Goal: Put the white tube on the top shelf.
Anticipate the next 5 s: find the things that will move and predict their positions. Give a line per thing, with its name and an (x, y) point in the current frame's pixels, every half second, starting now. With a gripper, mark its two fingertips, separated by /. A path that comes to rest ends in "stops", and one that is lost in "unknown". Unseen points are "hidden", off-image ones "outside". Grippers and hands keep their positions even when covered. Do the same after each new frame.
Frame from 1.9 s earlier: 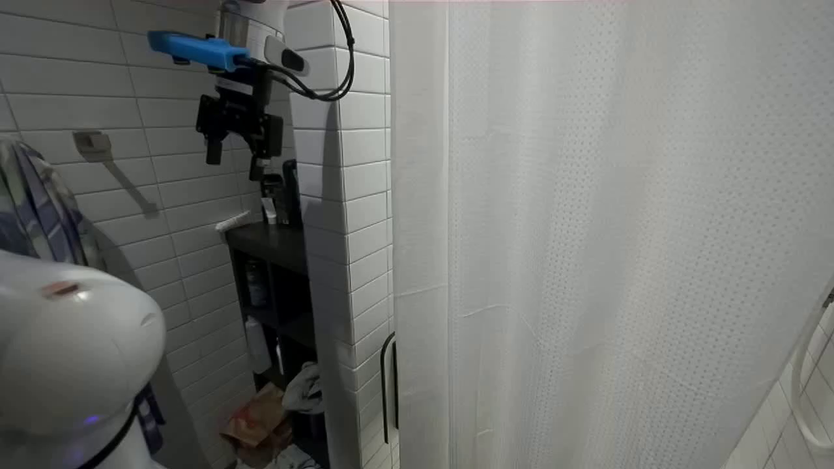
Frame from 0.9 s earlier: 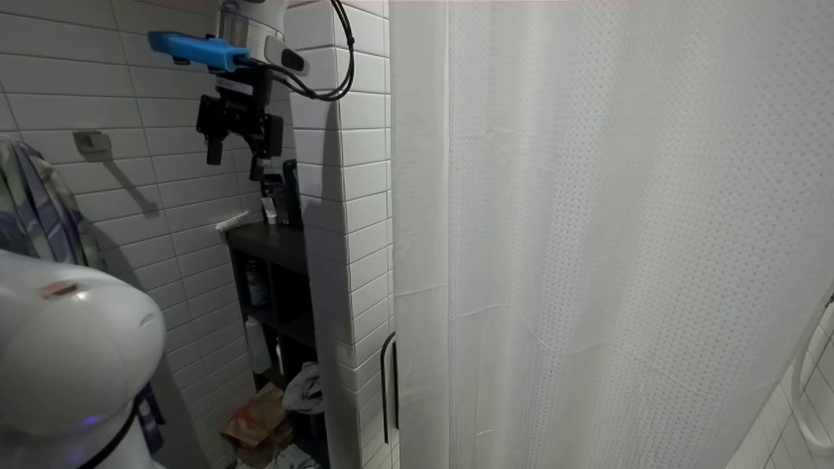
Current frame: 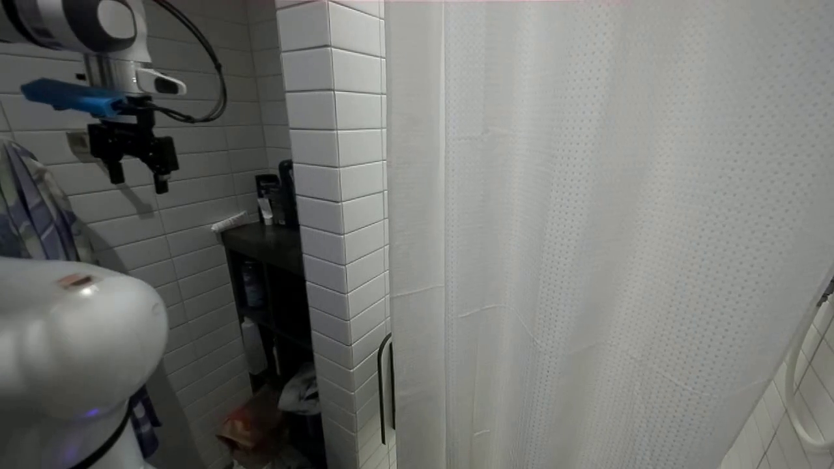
gripper: (165, 194)/(124, 185) (166, 188)/(127, 180) (184, 173)/(148, 166) (210, 187)/(177, 180) (218, 200)/(188, 191) (225, 208)/(197, 200) (229, 206)/(202, 199) (234, 204)/(207, 197) (245, 209)/(220, 204) (248, 216)/(224, 211) (247, 217)/(224, 211)

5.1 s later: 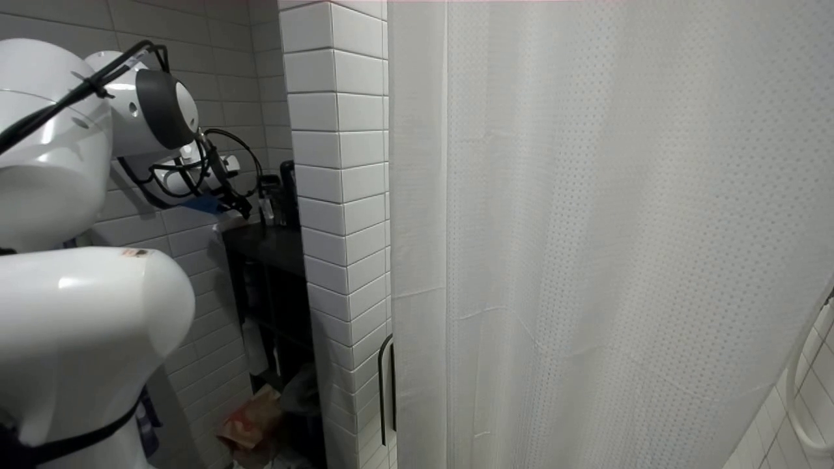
gripper: (247, 217)/(224, 211) (249, 225)/(227, 220) (249, 225)/(227, 219) (246, 225)/(227, 214) (242, 229)/(225, 216) (243, 229)/(225, 217) (234, 211)/(207, 206) (216, 196)/(186, 194) (228, 205)/(198, 206) (228, 209)/(199, 210) (238, 211)/(210, 212)

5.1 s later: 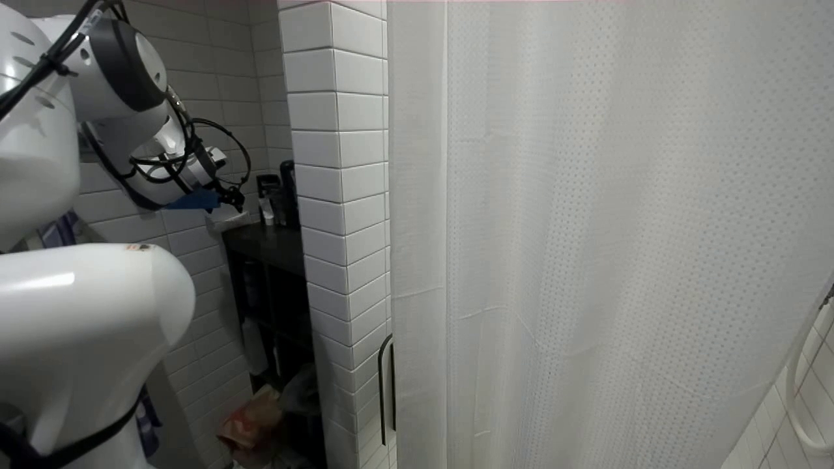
gripper: (240, 211)/(213, 212) (244, 213)/(218, 214) (241, 218)/(215, 218) (243, 220)/(217, 220) (250, 222)/(225, 222) (262, 221)/(238, 221) (259, 221)/(236, 220) (245, 228)/(222, 223) (245, 228)/(223, 221) (243, 230)/(222, 221) (236, 227)/(226, 223)

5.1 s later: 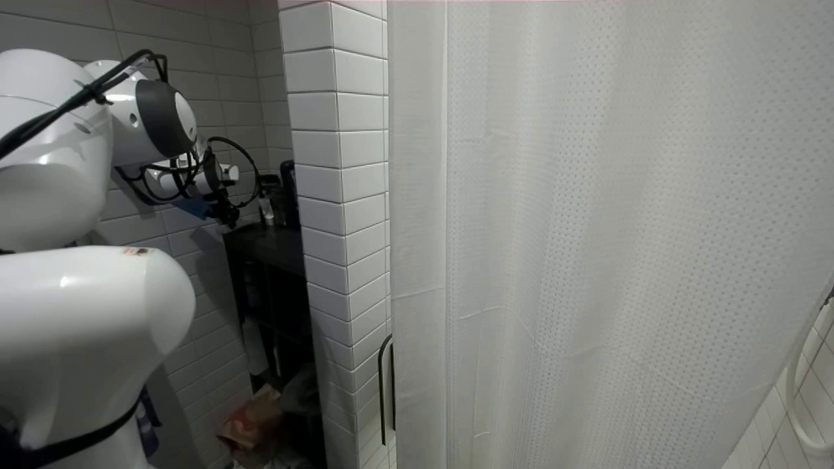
white tube: (235, 223) (235, 223) (236, 220) (233, 212) (225, 207) (214, 204) (209, 203) (212, 214) (218, 239) (216, 253) (221, 272)
gripper: (234, 227)/(227, 224) (234, 226)/(231, 224) (236, 224)/(233, 222) (232, 212)/(228, 210) (221, 206)/(217, 204) (208, 202)/(203, 200) (203, 199)/(198, 198) (207, 209)/(203, 207) (212, 234)/(208, 233) (207, 246)/(203, 245) (214, 265)/(209, 264)

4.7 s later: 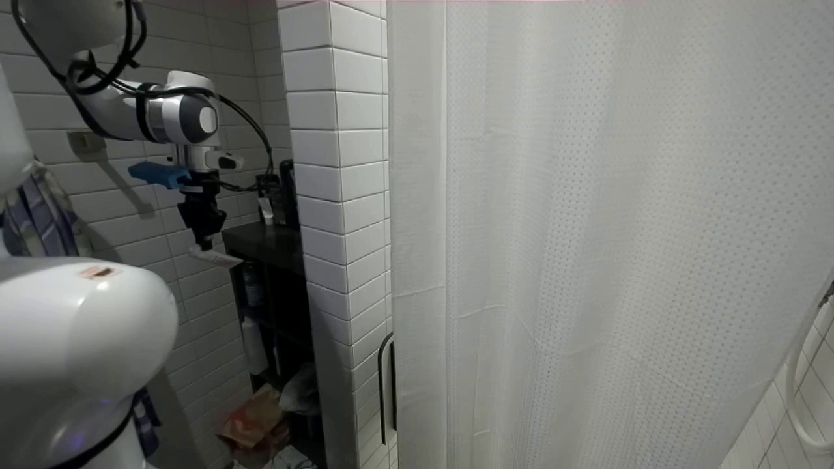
white tube: (215, 257) (224, 280) (236, 300) (247, 306) (252, 313) (257, 317) (264, 317) (271, 314) (281, 312) (275, 315) (273, 319)
gripper: (208, 251)/(204, 249) (219, 273)/(214, 272) (230, 292)/(226, 291) (242, 303)/(237, 302) (249, 306)/(244, 305) (253, 315)/(248, 314) (265, 315)/(260, 314) (270, 311)/(265, 311) (281, 310)/(276, 310) (277, 313)/(272, 313) (270, 319)/(265, 321)

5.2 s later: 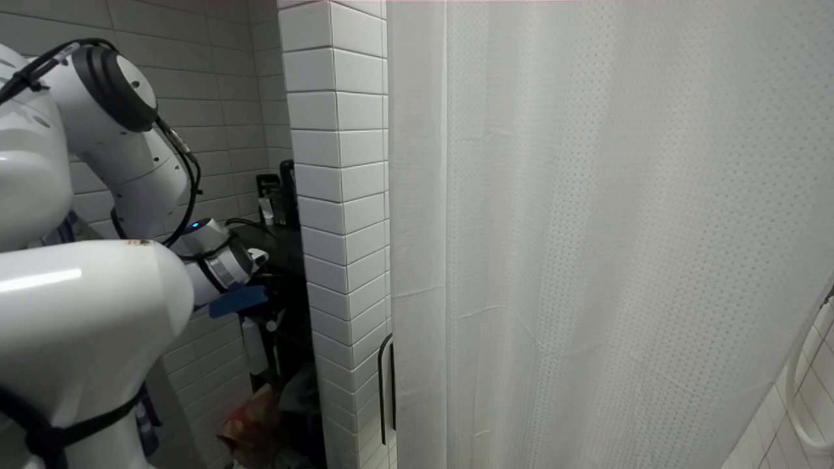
white tube: (276, 319) (290, 315) (296, 311) (300, 311) (303, 307) (305, 305) (306, 305) hidden hidden hidden hidden
gripper: (276, 319)/(271, 321) (290, 313)/(285, 315) (297, 310)/(292, 312) (301, 309)/(297, 312) (303, 306)/(299, 309) (304, 299)/(301, 302) (309, 293)/(301, 300) (314, 287)/(297, 303) (302, 290)/(279, 303) (292, 291)/(268, 301) (283, 301)/(257, 310)

